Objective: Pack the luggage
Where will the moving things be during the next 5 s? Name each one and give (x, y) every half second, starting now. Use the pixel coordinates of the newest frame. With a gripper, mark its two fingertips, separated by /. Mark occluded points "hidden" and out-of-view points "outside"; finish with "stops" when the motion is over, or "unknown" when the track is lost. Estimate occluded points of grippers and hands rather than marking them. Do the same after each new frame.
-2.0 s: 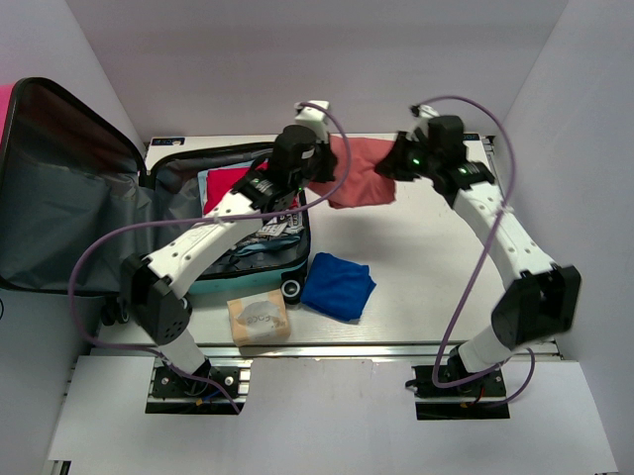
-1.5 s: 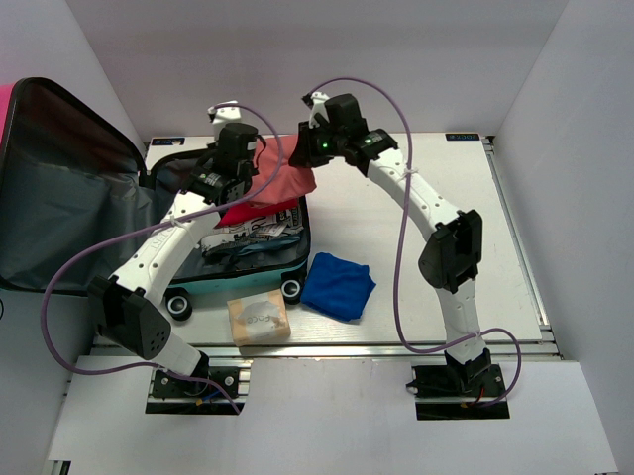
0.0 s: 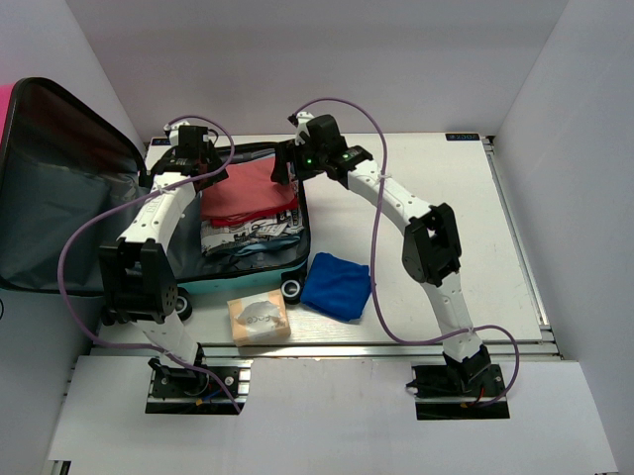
blue folded cloth: (338, 286) (338, 286) (338, 286) (337, 285) (363, 274) (382, 266) (378, 258) (363, 241) (308, 221) (283, 234) (274, 240)
robot's left gripper: (186, 189)/(215, 177) (231, 179)/(261, 172) (302, 245)/(328, 249) (311, 242)/(340, 248) (330, 235)/(358, 242) (353, 244)/(378, 253) (365, 264)/(371, 266) (361, 232)/(362, 232) (295, 235)/(297, 235) (260, 243)/(262, 243) (254, 254)/(256, 254)
robot's right gripper: (273, 178)/(296, 171) (337, 198)/(365, 199) (357, 281)/(382, 287) (354, 290)/(357, 291) (385, 277)/(385, 277) (406, 273)/(407, 273) (401, 271)/(401, 271) (376, 231)/(377, 231) (308, 219)/(309, 219) (289, 234)/(290, 233) (290, 246)/(291, 246)

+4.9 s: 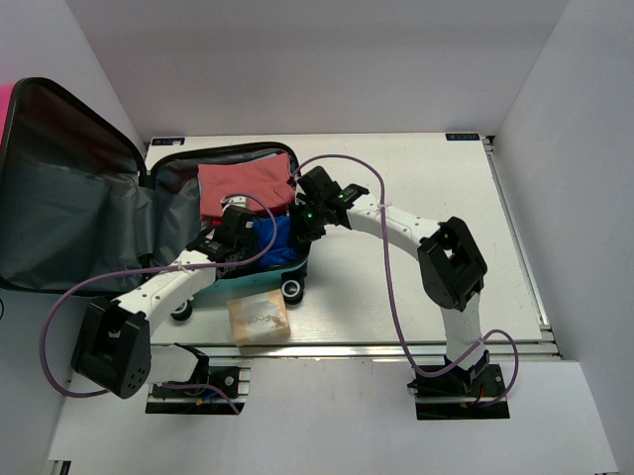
orange and white tissue pack: (259, 318) (259, 318) (259, 318) (260, 318) (265, 317) (269, 316) (267, 308) (259, 292) (252, 275) (229, 243) (212, 248)
robot's left gripper: (255, 254)/(257, 254) (242, 258)/(258, 254) (223, 243)/(255, 231) (220, 326)/(248, 305) (243, 328)/(258, 316) (249, 325)/(263, 316) (243, 330)/(263, 317) (246, 331)/(257, 323) (238, 295)/(248, 290) (205, 257)/(214, 250) (189, 255)/(198, 249)
robot's right gripper: (291, 246)/(291, 246) (274, 248)/(292, 244) (291, 243)/(313, 231) (325, 287)/(348, 276) (315, 292)/(335, 283) (286, 314)/(306, 307) (287, 317)/(289, 316) (286, 318)/(289, 317) (279, 287)/(281, 285) (238, 238)/(240, 237) (225, 249)/(227, 248)

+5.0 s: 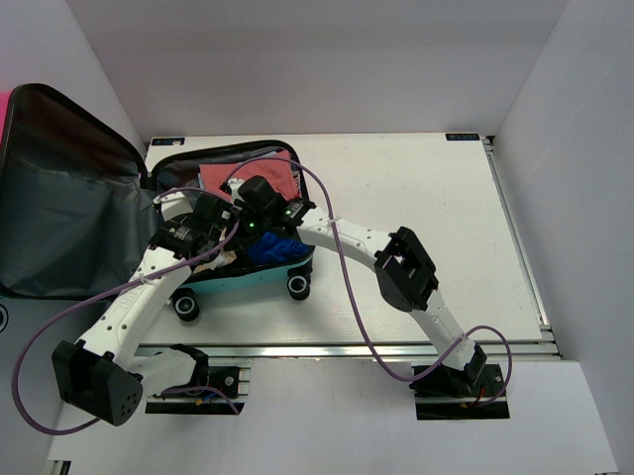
orange and white tissue pack: (211, 248) (200, 250) (200, 250) (197, 252) (193, 253) (191, 253) (190, 252) (188, 253) (182, 247) (185, 225) (193, 219)
robot's left gripper: (188, 255)/(197, 249) (182, 256)/(189, 251) (177, 253)/(185, 248) (164, 251)/(194, 233) (157, 232)/(188, 211) (175, 255)/(203, 233) (181, 255)/(199, 232) (193, 242)/(193, 242) (175, 238)/(175, 238) (180, 211)/(180, 211) (197, 213)/(197, 213)
robot's right gripper: (224, 249)/(226, 248) (217, 271)/(231, 260) (235, 260)/(253, 243) (256, 255)/(276, 241) (266, 246)/(286, 234) (271, 247)/(291, 235) (279, 255)/(300, 244) stops

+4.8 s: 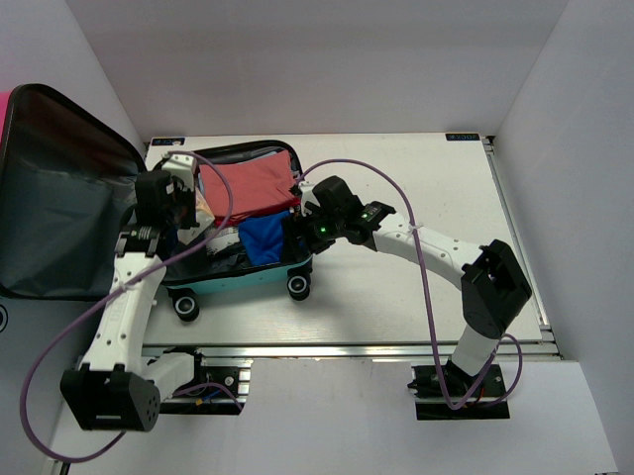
orange and white tissue pack: (191, 217) (196, 226) (186, 232) (184, 236) (185, 238) (185, 238) (185, 238) (185, 238) (185, 238) (185, 238) (189, 234)
pink and teal suitcase: (151, 208) (151, 208) (151, 208) (151, 208) (151, 208) (151, 208) (151, 208) (151, 208) (151, 208) (151, 207) (171, 198)
robot's left gripper: (189, 207)/(189, 207) (200, 226)/(200, 226) (190, 254)/(190, 254) (193, 247)/(193, 247) (166, 205)/(198, 221) (106, 169)/(144, 152) outside/(46, 143) outside/(44, 140) outside/(9, 143) outside (71, 94)/(78, 93)
robot's right gripper: (280, 260)/(301, 248) (279, 259)/(300, 247) (276, 259)/(296, 247) (276, 259)/(297, 248) (278, 252)/(299, 239) (292, 237)/(315, 226) (302, 229)/(327, 221) (302, 235)/(326, 226) (304, 236)/(329, 228) (314, 239)/(340, 231) (308, 235)/(332, 231)

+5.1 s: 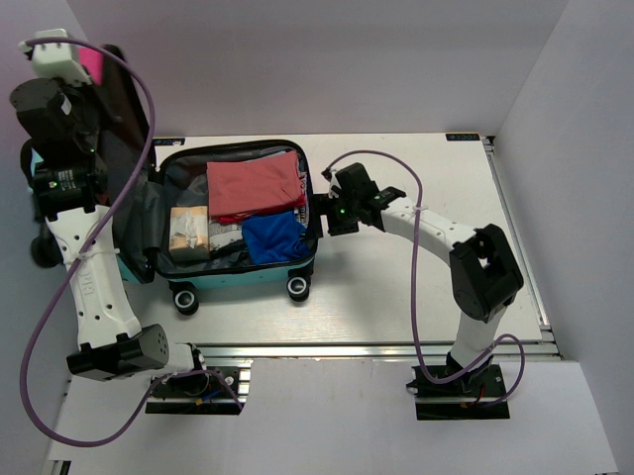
pink and teal suitcase: (174, 197) (200, 197) (214, 207) (216, 208) (217, 208) (218, 208) (222, 204) (242, 197) (277, 186) (307, 173) (324, 165)
robot's left gripper: (98, 90)/(104, 89) (208, 98)/(209, 98) (297, 143)/(317, 147) (215, 159)/(249, 147) (79, 203)/(107, 176) (96, 242)/(117, 214) (128, 232)/(152, 207) (147, 231)/(172, 211) (225, 239)/(245, 226) (309, 256)/(332, 253) (357, 248)/(378, 253)
robot's right gripper: (306, 237)/(329, 233) (295, 242)/(303, 241) (305, 229)/(326, 229) (341, 225)/(367, 227) (327, 242)/(351, 236) (318, 246)/(341, 238) (296, 201)/(319, 193) (311, 187)/(337, 183) (374, 169)/(402, 175) (407, 167)/(437, 177) (444, 167)/(477, 180)

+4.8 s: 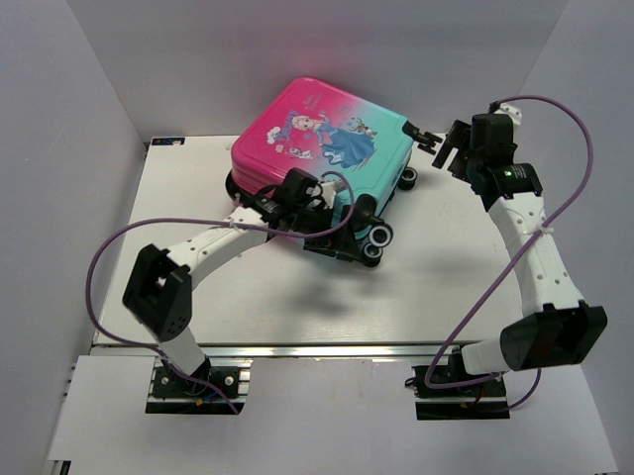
pink and teal suitcase: (321, 165) (330, 166) (336, 166) (336, 166) (337, 166) (342, 165) stops
robot's left gripper: (337, 253)/(360, 254) (322, 192)/(351, 200) (216, 134)/(247, 124) (226, 175)/(250, 164) (240, 181)/(260, 173) (238, 202)/(260, 197) (233, 201)/(262, 196) (224, 219)/(255, 210) (247, 232)/(275, 227) (226, 213)/(254, 199) (240, 182)/(265, 170)
robot's right gripper: (441, 159)/(473, 172) (433, 193)/(464, 205) (430, 196)/(459, 206) (424, 160)/(452, 168) (414, 159)/(441, 162) (418, 158)/(445, 156) (415, 133)/(446, 136) (422, 171)/(454, 174) (410, 223)/(438, 229) (435, 199)/(465, 214) (448, 139)/(476, 155)

